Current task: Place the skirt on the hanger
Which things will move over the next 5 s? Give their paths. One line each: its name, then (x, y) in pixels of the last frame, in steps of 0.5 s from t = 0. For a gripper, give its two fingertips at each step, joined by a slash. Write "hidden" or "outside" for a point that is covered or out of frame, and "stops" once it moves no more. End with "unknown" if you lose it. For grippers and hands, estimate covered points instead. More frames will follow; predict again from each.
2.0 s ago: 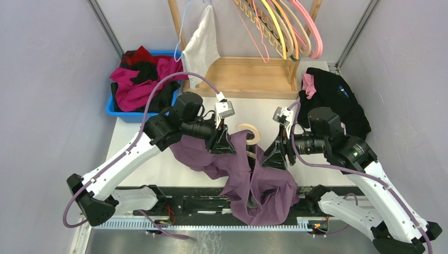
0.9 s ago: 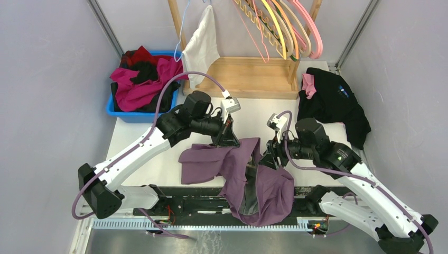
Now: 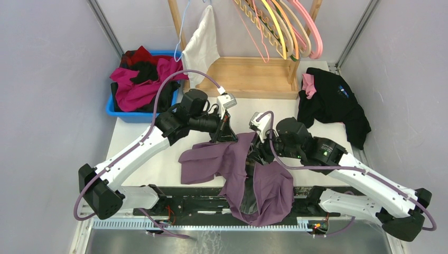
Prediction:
robot's left gripper: (237, 140)/(237, 140) (237, 139)/(237, 139) (234, 140)/(234, 140) (222, 142)/(222, 142) (224, 161)/(227, 162) (222, 157)/(232, 164) (231, 143)/(241, 152) (238, 149)/(241, 154) (240, 154)/(242, 160) (242, 161)/(242, 161) (243, 159)/(243, 159)
robot's right gripper: (247, 155)/(252, 148) (242, 155)/(246, 147) (242, 152)/(242, 152) (246, 152)/(246, 152) (247, 151)/(247, 151) (246, 148)/(246, 148) (244, 150)/(244, 150) (243, 156)/(243, 156) (243, 159)/(243, 159) (244, 162)/(244, 162) (242, 161)/(244, 154)

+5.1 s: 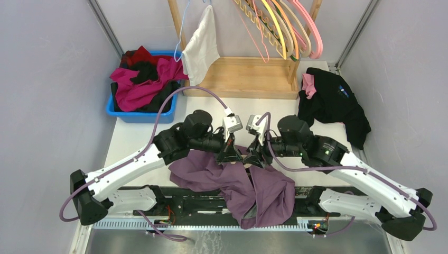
purple skirt: (237, 185) (236, 185) (234, 186) (234, 185) (234, 184) (235, 182) (235, 180) (235, 177) (237, 172) (247, 158) (260, 130)
beige hanger: (240, 170) (238, 169) (236, 168) (236, 165) (235, 163) (235, 161) (235, 158) (234, 154) (236, 144) (244, 127) (252, 93)
robot's left gripper: (243, 160)/(243, 160) (243, 157)/(243, 157) (242, 154)/(242, 154) (243, 150)/(243, 150) (242, 145)/(242, 145) (243, 143)/(243, 143) (244, 140)/(244, 140) (243, 134)/(243, 134) (240, 118)/(240, 119) (214, 72)/(221, 77) (199, 83)/(206, 87)
robot's right gripper: (243, 160)/(246, 151) (252, 161)/(256, 152) (252, 167)/(259, 156) (245, 172)/(252, 153) (248, 170)/(256, 151) (248, 170)/(254, 150) (243, 173)/(248, 152) (243, 164)/(244, 158) (240, 155)/(241, 153) (249, 139)/(250, 138) (258, 103)/(259, 102)

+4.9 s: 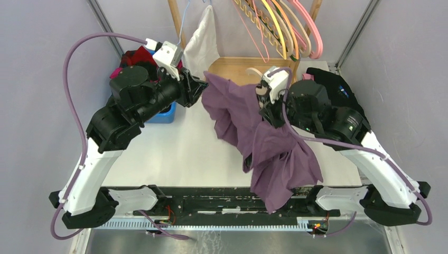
purple skirt: (264, 138) (242, 95) (254, 62) (259, 65) (263, 69) (263, 75) (264, 72) (262, 75) (252, 71) (243, 71) (243, 72)
beige hanger: (255, 102) (236, 55) (257, 19) (265, 23) (271, 28) (269, 35) (271, 35) (268, 37) (255, 33) (243, 33) (240, 31)
wooden clothes rack: (244, 46) (244, 46) (244, 46) (244, 46) (244, 46) (243, 47) (243, 48) (241, 52) (240, 59) (239, 64) (239, 65)
white cloth: (201, 48) (201, 48) (200, 47) (199, 47) (199, 46) (198, 47) (200, 47) (197, 54) (192, 67) (189, 69) (188, 73)
blue wire hanger: (190, 23) (190, 23) (188, 22) (188, 22) (187, 22) (186, 22) (187, 22) (185, 31) (183, 42) (184, 51) (184, 55)
bunch of coloured hangers: (280, 27) (280, 27) (280, 27) (280, 27) (280, 27) (280, 28) (281, 29) (280, 32) (281, 37) (286, 43) (288, 44)
robot's left gripper: (201, 79)/(208, 82) (201, 101)/(208, 103) (211, 101)/(218, 103) (218, 92)/(233, 91) (225, 74)/(239, 72) (229, 85)/(241, 85) (230, 88)/(241, 88) (231, 94)/(241, 95) (233, 102)/(243, 103) (235, 109)/(246, 111) (235, 109)/(246, 111)
robot's right gripper: (261, 110)/(262, 109) (242, 67)/(244, 66) (262, 35)/(264, 35) (273, 37)/(275, 37) (271, 38)/(273, 38) (269, 50)/(271, 50) (272, 48)/(273, 48) (268, 51)/(270, 51) (256, 47)/(257, 46) (244, 39)/(245, 39) (236, 35)/(237, 34)

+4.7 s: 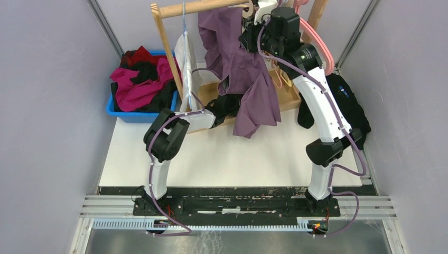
purple skirt: (242, 71) (244, 73) (246, 76) (243, 78) (239, 81) (239, 83) (238, 84) (240, 84) (241, 84) (240, 84) (237, 77)
beige hanger: (241, 30) (239, 31) (237, 32) (236, 33) (235, 35) (234, 37) (233, 39) (234, 39) (234, 39) (234, 38) (232, 32)
white cloth: (187, 72) (189, 75) (190, 78) (190, 82) (187, 84) (183, 87) (177, 91) (177, 95) (186, 94) (190, 90) (188, 81)
blue wire hanger: (185, 54) (184, 55) (183, 56) (180, 58) (178, 61) (176, 63) (172, 61) (172, 64) (177, 66) (180, 65) (178, 56)
bunch of coloured hangers: (288, 44) (287, 44) (286, 45) (284, 47) (283, 48) (282, 49) (281, 50) (282, 49) (281, 49) (283, 48) (284, 46)
robot's left gripper: (235, 109)/(246, 111) (234, 110)/(245, 112) (230, 113)/(243, 115) (220, 120)/(237, 123) (214, 125)/(231, 127) (209, 128)/(227, 129) (198, 128)/(217, 129) (199, 138)/(218, 140) (208, 148)/(224, 151) (211, 144)/(226, 146) (207, 132)/(221, 131)
robot's right gripper: (241, 37)/(242, 36) (232, 36)/(233, 35) (231, 39)/(241, 35) (241, 34)/(254, 29) (256, 44)/(271, 39) (283, 68)/(300, 65) (280, 83)/(297, 80) (281, 92)/(298, 90) (281, 97)/(297, 95) (280, 103)/(296, 100) (282, 107)/(298, 104)

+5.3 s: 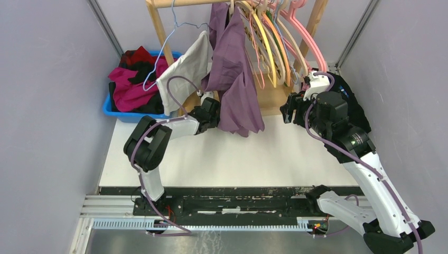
white cloth: (186, 74) (186, 67) (186, 65) (192, 62) stops
blue wire hanger: (176, 46) (177, 40) (176, 37) (183, 38) stops
bunch of coloured hangers: (283, 44) (281, 43) (277, 42) (274, 41) (272, 41) stops
robot's left gripper: (206, 123)/(219, 122) (206, 114)/(220, 113) (204, 125)/(221, 124) (217, 135)/(233, 138) (204, 132)/(222, 135) (178, 115)/(198, 111) (175, 112)/(195, 107) (171, 107)/(190, 101) (171, 105)/(189, 99) (151, 96)/(168, 86) (138, 91)/(154, 79)
robot's right gripper: (282, 107)/(298, 104) (286, 112)/(302, 109) (286, 116)/(302, 114) (284, 118)/(300, 116) (283, 120)/(299, 118) (281, 126)/(302, 124) (278, 126)/(298, 127) (273, 122)/(293, 122) (276, 128)/(296, 126) (282, 126)/(304, 125) (283, 126)/(305, 124)

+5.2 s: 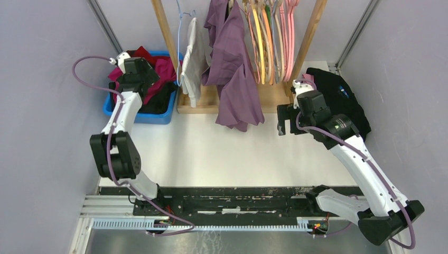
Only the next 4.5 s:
robot's left gripper: (138, 89)/(153, 77) (145, 90)/(160, 79) (145, 87)/(161, 78) (151, 83)/(152, 82) (142, 91)/(156, 84) (144, 93)/(150, 90) (148, 89)/(148, 89) (146, 91)/(148, 89) (145, 98)/(157, 90) (144, 106)/(161, 95)
robot's right gripper: (280, 127)/(301, 123) (281, 123)/(304, 118) (309, 114)/(335, 112) (302, 118)/(327, 114) (294, 121)/(318, 117) (291, 126)/(315, 123) (285, 128)/(307, 124) (276, 131)/(296, 128) (270, 133)/(289, 130) (268, 133)/(287, 130)

